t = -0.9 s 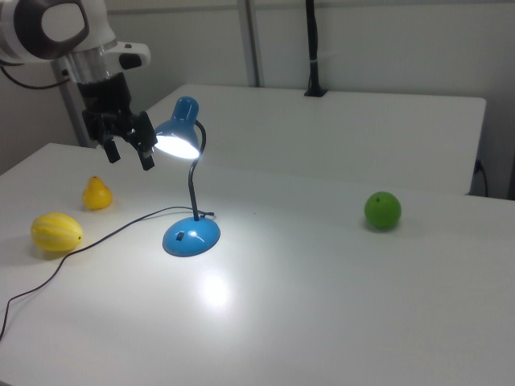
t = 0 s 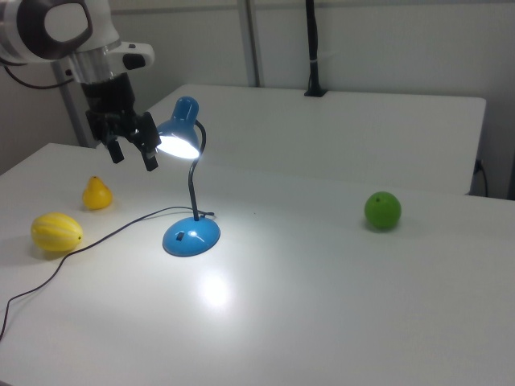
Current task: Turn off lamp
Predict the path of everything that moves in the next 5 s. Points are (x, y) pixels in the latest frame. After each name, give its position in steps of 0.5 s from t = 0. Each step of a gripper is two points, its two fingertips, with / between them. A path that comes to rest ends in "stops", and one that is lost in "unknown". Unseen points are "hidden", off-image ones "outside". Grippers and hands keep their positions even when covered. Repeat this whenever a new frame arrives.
gripper: (152, 168)/(122, 161) (156, 167)/(125, 160) (139, 171)/(107, 166) (141, 173)/(110, 169) (137, 177)/(128, 176) (135, 175)/(134, 175) (146, 190)/(145, 190) (153, 213)/(153, 213) (160, 233)/(160, 233) (170, 235)/(170, 235) (175, 234)/(175, 233)

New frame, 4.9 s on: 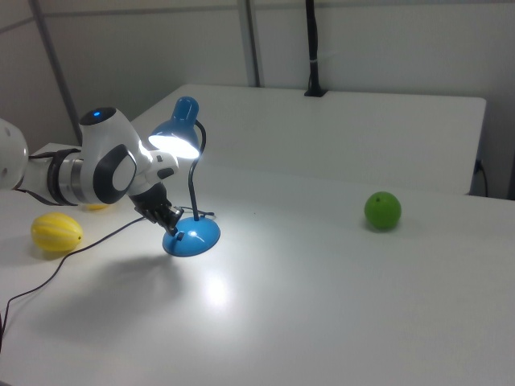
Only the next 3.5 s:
gripper: (174, 233)/(174, 233) (176, 235)/(176, 234) (179, 236)/(179, 236) (180, 238)/(180, 238) (179, 242)/(178, 242) (173, 257)/(172, 257) (155, 224)/(155, 224) (138, 177)/(138, 177)

